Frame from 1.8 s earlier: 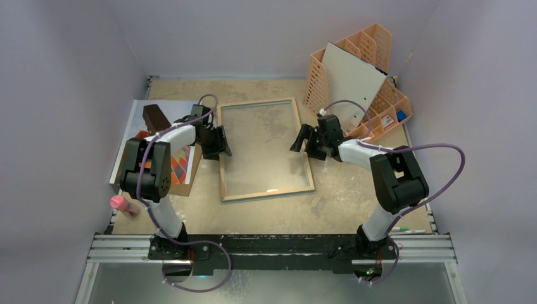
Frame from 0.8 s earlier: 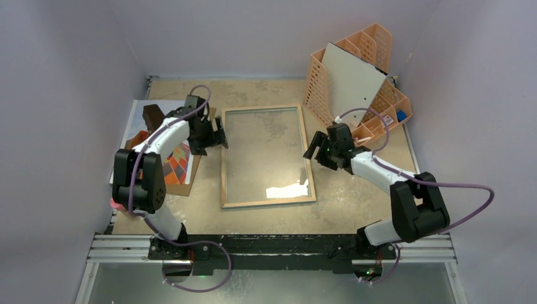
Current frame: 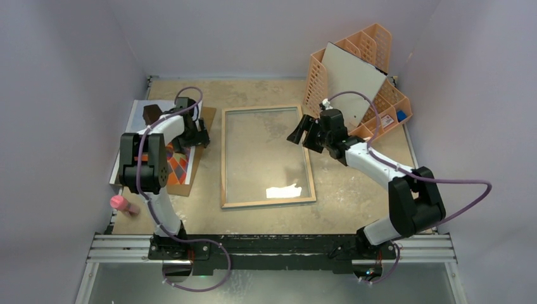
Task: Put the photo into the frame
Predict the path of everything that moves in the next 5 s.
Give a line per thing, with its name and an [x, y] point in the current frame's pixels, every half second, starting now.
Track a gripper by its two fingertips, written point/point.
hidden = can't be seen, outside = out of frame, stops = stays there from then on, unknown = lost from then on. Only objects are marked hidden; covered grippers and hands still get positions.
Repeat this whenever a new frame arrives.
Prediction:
robot's left gripper: [185, 153]/[206, 147] [193, 162]/[211, 155] [192, 158]/[210, 148] [159, 159]/[175, 149] [173, 171]/[182, 165] [177, 171]/[184, 166] [186, 174]/[192, 168] [179, 157]/[188, 147] [154, 127]/[173, 116] [136, 127]/[156, 117] [153, 132]/[171, 123]
robot's right gripper: [288, 138]/[303, 144] [272, 143]/[286, 147] [234, 157]/[245, 160] [202, 167]/[212, 170] [193, 179]/[201, 181] [191, 180]/[201, 183] [195, 186]/[198, 186] [202, 150]/[206, 150] [220, 135]/[226, 134] [229, 132]/[235, 132] [228, 132]/[234, 132]

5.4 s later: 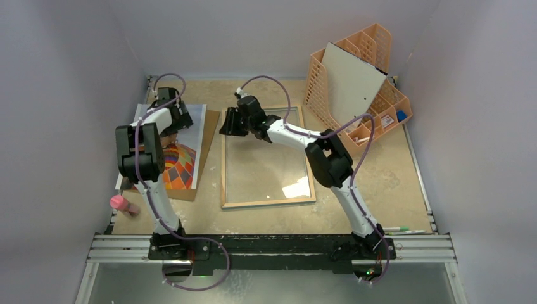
hot-air balloon photo: [164, 146] [164, 146] [164, 147] [162, 154] [159, 168] [158, 172] stops
brown backing board: [173, 154] [173, 154] [173, 154] [170, 159] [167, 171] stops
pink-capped bottle: [124, 205] [124, 205] [124, 205] [124, 206] [120, 213] [118, 218] stops
robot's left gripper: [172, 137]/[190, 129] [180, 108]/[197, 101] [185, 101]/[200, 94] [188, 111]/[201, 105] [193, 123]/[206, 117] [187, 125]/[203, 117] [179, 146]/[193, 138] [180, 156]/[191, 150] stops
robot's right gripper: [221, 132]/[227, 132] [223, 138]/[229, 138] [224, 135]/[230, 135] [225, 139]/[232, 139] [219, 141]/[226, 142] [210, 133]/[217, 135] [209, 131]/[218, 132] [207, 128]/[216, 129] [205, 131]/[215, 130] [206, 133]/[218, 130] [202, 135]/[215, 132]

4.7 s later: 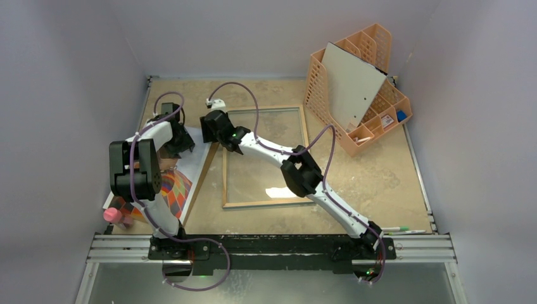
hot-air balloon photo: [158, 173] [158, 173] [159, 172] [159, 171] [160, 170] [213, 95] [235, 88] [249, 85] [249, 86] [251, 85] [253, 80]
robot's left gripper: [180, 156]/[190, 150] [180, 156]/[190, 151] [180, 157]/[190, 151] [180, 156]/[189, 151] [174, 141]/[184, 134] [181, 130]/[197, 118] [197, 115]/[210, 102] [215, 129]/[214, 106] [233, 127]/[232, 100] [237, 124]/[235, 99] [241, 127]/[239, 100]
robot's right gripper: [206, 134]/[219, 130] [199, 134]/[211, 131] [197, 137]/[206, 137] [199, 142]/[204, 142] [206, 137]/[206, 137] [233, 77]/[233, 77] [261, 71]/[261, 71] [264, 56]/[264, 56] [263, 60]/[263, 60] [265, 69]/[265, 69] [266, 67]/[266, 67]

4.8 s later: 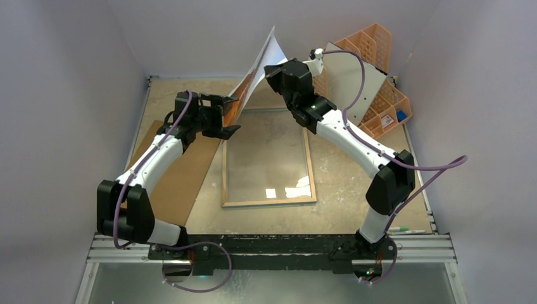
hot-air balloon photo: [253, 81] [253, 77] [251, 90] [250, 103] [250, 109] [246, 116] hidden hidden hidden [221, 121] [233, 151]
robot's left gripper: [239, 126]/[237, 99] [241, 127]/[240, 100] [233, 124]/[231, 105] [217, 113]/[216, 107] [213, 109]/[213, 108] [207, 104]/[207, 103] [205, 99]/[206, 98] [207, 100]/[208, 99] [199, 103]/[206, 93] [178, 75]/[196, 57] [170, 71]/[192, 56]
robot's right gripper: [267, 67]/[267, 67] [264, 68]/[264, 68] [268, 83]/[268, 83] [265, 98]/[265, 98] [261, 109]/[270, 120] [251, 100]/[271, 100] [213, 136]/[233, 121] [222, 126]/[231, 120] [226, 122]/[226, 122] [220, 105]/[220, 105] [252, 132]/[252, 132]

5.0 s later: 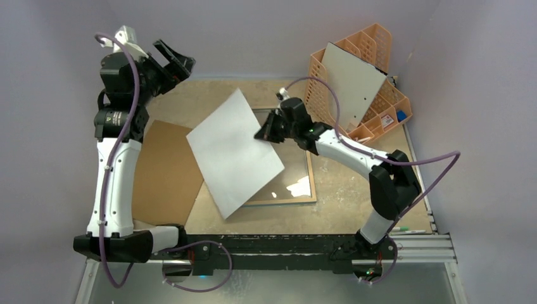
hot-air balloon photo: [234, 153] [261, 150] [260, 152] [261, 153] [266, 153] stops
robot's left gripper: [171, 74]/[193, 59] [197, 131]/[217, 120] [201, 148]/[219, 136] [200, 149]/[219, 137] [198, 149]/[217, 138] [186, 144]/[207, 134] [164, 132]/[183, 120] [143, 140]/[161, 127] [140, 138]/[159, 126] [140, 133]/[159, 122] [141, 133]/[160, 123]
robot's right gripper: [256, 135]/[256, 135] [287, 140]/[287, 140] [290, 143]/[290, 143] [283, 147]/[287, 148] [289, 146]/[304, 150] [281, 128]/[296, 133] [205, 156]/[217, 156] [198, 166]/[214, 167] [198, 164]/[214, 166] [200, 160]/[216, 163] [201, 157]/[218, 161]

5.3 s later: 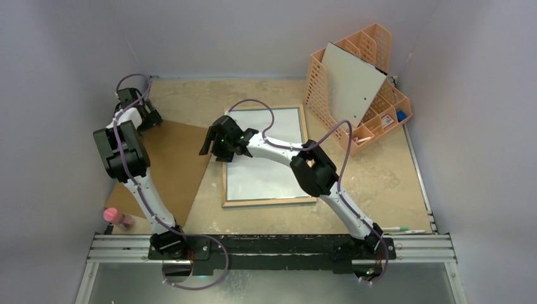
brown backing board: [164, 172] [167, 170] [170, 167] [172, 164] [183, 165] [195, 171] [197, 167] [216, 143] [220, 124] [225, 106] [223, 100]
robot's left gripper: [143, 134]/[160, 124] [145, 136]/[161, 125] [148, 135]/[162, 125] [163, 130]/[174, 120] [187, 129]/[197, 120] [188, 130]/[198, 121] [188, 132]/[199, 122] [166, 112]/[183, 97] [166, 105]/[177, 83] [186, 127]/[199, 107] [178, 152]/[190, 133]
robot's right gripper: [203, 153]/[218, 158] [202, 145]/[214, 152] [206, 144]/[212, 148] [211, 124]/[215, 127] [235, 124]/[240, 127] [235, 131]/[240, 134] [238, 135]/[238, 135] [260, 99]/[260, 99] [265, 76]/[265, 76] [268, 79]/[268, 79] [271, 76]/[271, 76]

